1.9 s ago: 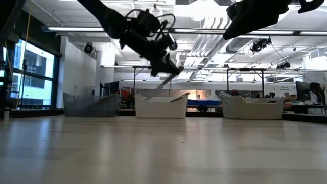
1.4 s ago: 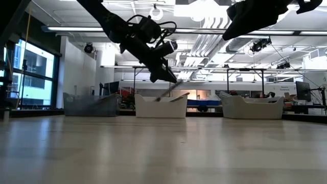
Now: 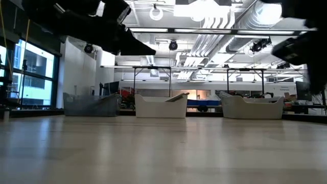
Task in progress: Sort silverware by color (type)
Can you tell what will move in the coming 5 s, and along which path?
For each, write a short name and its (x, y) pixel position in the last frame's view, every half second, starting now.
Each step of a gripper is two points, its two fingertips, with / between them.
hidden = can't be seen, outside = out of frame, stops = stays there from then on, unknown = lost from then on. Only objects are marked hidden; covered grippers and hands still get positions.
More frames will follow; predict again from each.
wooden knife: hidden hidden hidden hidden hidden (249, 95) (211, 53) (180, 17) (174, 17) stops
robot's left gripper: (156, 52)/(156, 52) (148, 63)/(148, 63) (148, 62)/(148, 62) (148, 63)/(148, 63) (148, 64)/(148, 64) (148, 64)/(148, 64) (135, 52)/(135, 52) (149, 28)/(149, 25) (165, 15)/(166, 9) (177, 9)/(178, 3) (179, 3)/(179, 1)
robot's right gripper: outside/(321, 92) outside outside outside outside (290, 130)/(290, 129) (194, 55)/(194, 55) (179, 10)/(179, 10) outside outside outside

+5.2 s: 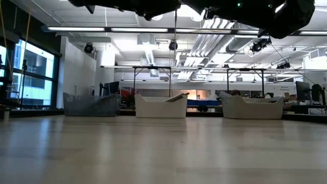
wooden knife: (176, 19) (126, 56) (117, 71) (108, 85) (99, 99) (98, 102) stops
robot's left gripper: (180, 7)/(180, 7) (129, 58)/(128, 58) (112, 70)/(111, 70) (107, 83)/(106, 83) (102, 93)/(101, 93) (101, 98)/(99, 99) (104, 87)/(101, 89) (112, 68)/(112, 68) (118, 60)/(118, 60) (109, 53)/(109, 53) (96, 45)/(96, 45)
robot's right gripper: outside (175, 18)/(177, 19) (174, 26)/(176, 27) (174, 27)/(176, 27) (174, 26)/(176, 27) (174, 26)/(176, 27) (174, 27)/(176, 28) (188, 51)/(188, 51) (226, 63)/(226, 63) (235, 66)/(235, 66) (242, 64)/(242, 64)

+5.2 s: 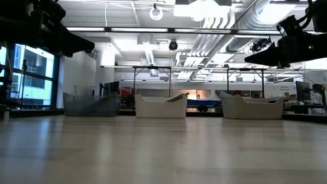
robot's left gripper: (94, 45)/(94, 45) (92, 51)/(92, 51) (82, 47)/(82, 47) (83, 57)/(83, 57) stops
robot's right gripper: (245, 61)/(245, 61) (247, 61)/(247, 61) (246, 64)/(246, 64) (247, 67)/(247, 67) (247, 72)/(247, 72) stops

